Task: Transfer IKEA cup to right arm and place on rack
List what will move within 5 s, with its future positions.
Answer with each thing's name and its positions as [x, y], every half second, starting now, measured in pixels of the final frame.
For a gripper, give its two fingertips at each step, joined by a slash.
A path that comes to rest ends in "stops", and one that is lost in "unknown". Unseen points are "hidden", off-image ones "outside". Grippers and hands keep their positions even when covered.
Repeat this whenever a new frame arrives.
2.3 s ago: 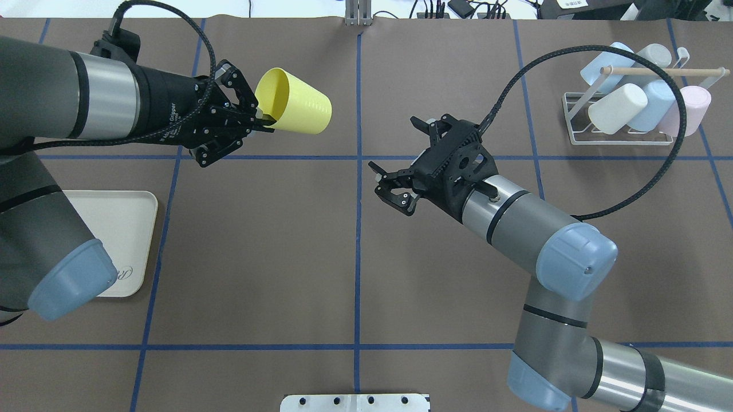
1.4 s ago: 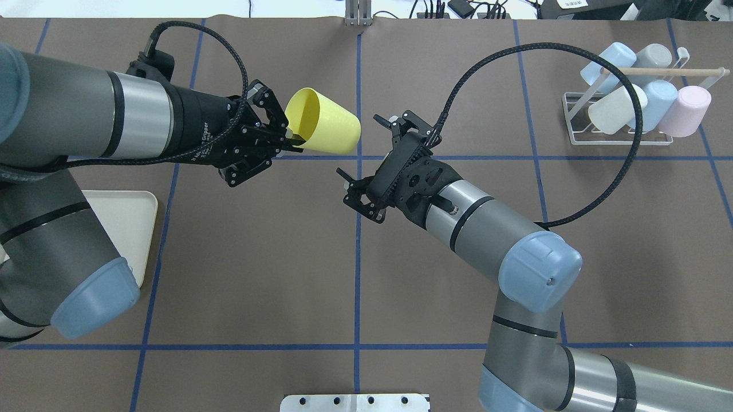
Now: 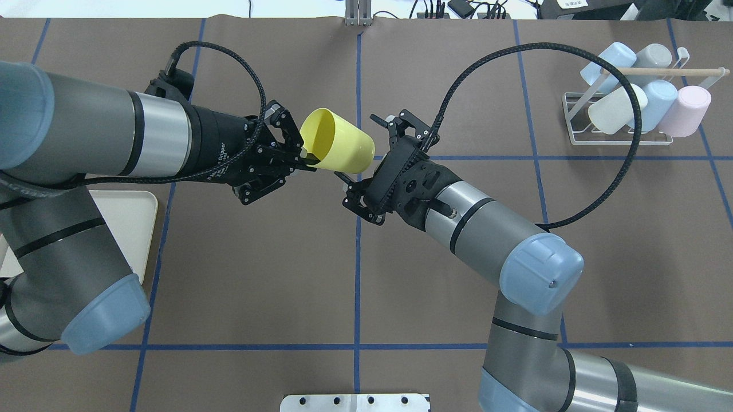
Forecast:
yellow plastic cup: [338, 142] [338, 142] [338, 144] [337, 146] [336, 147] [339, 142] [368, 106] [397, 70] [477, 26] [587, 4] hidden
robot's left gripper: [313, 162]/[314, 161] [313, 163]/[314, 161] [314, 164]/[314, 163] [314, 166]/[315, 165] [314, 166]/[315, 164] [299, 172]/[317, 146] [250, 181]/[285, 141] [192, 181]/[231, 158] [132, 163]/[175, 160] [89, 142]/[136, 150] [87, 141]/[134, 150]
robot's right gripper: [340, 171]/[372, 121] [338, 175]/[368, 127] [335, 179]/[364, 131] [333, 177]/[358, 136] [334, 173]/[355, 137] [334, 171]/[356, 135] [341, 159]/[363, 122] [396, 104]/[418, 68] [491, 49]/[506, 8] [614, 6]/outside outside

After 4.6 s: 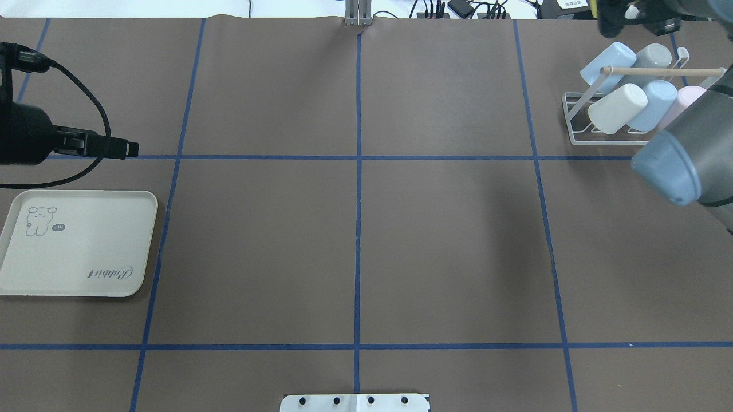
yellow plastic cup: [607, 2] hidden [704, 8] [701, 19] [699, 28] [699, 31] [698, 32] [697, 35] [696, 38] [695, 42] [694, 45]
robot's right gripper: [639, 0]/outside outside outside outside outside/[717, 1] outside/[719, 5] outside/[713, 7] outside/[711, 9] [731, 32]/[707, 13] stops

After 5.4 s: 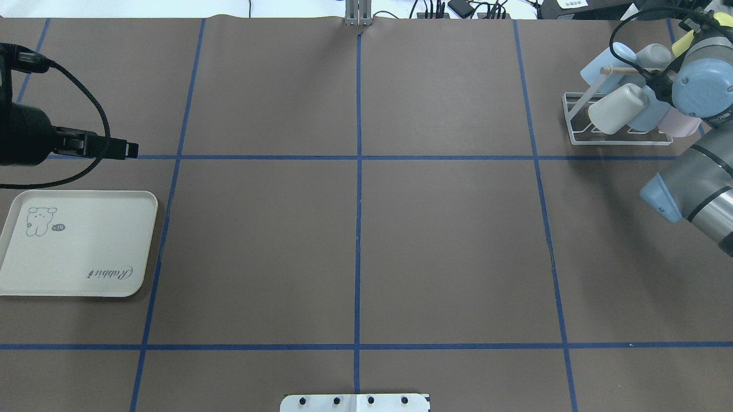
yellow plastic cup: [692, 47] [689, 48] [676, 50] [670, 52] [672, 54] stops
robot's left gripper: [88, 142]/[134, 151] [88, 142]/[134, 151] [88, 142]/[134, 151] [88, 142]/[134, 151] [88, 142]/[134, 151] [88, 142]/[134, 150] [87, 141]/[134, 150] [86, 140]/[132, 149] [85, 140]/[132, 148] [82, 143]/[128, 152] outside/[40, 141]
robot's right gripper: outside/[708, 17] [732, 37]/[706, 18] outside/[702, 16] outside/[699, 13] outside outside outside [706, 64]/outside outside outside outside

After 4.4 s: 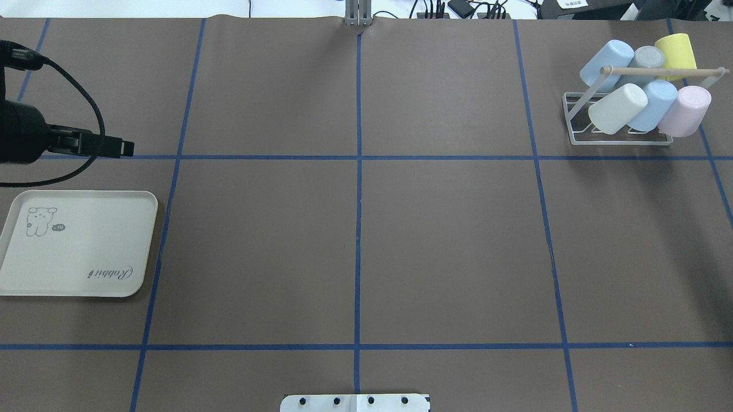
robot's left gripper: [83, 142]/[129, 150] [13, 129]/[60, 146] outside outside outside outside outside outside stops

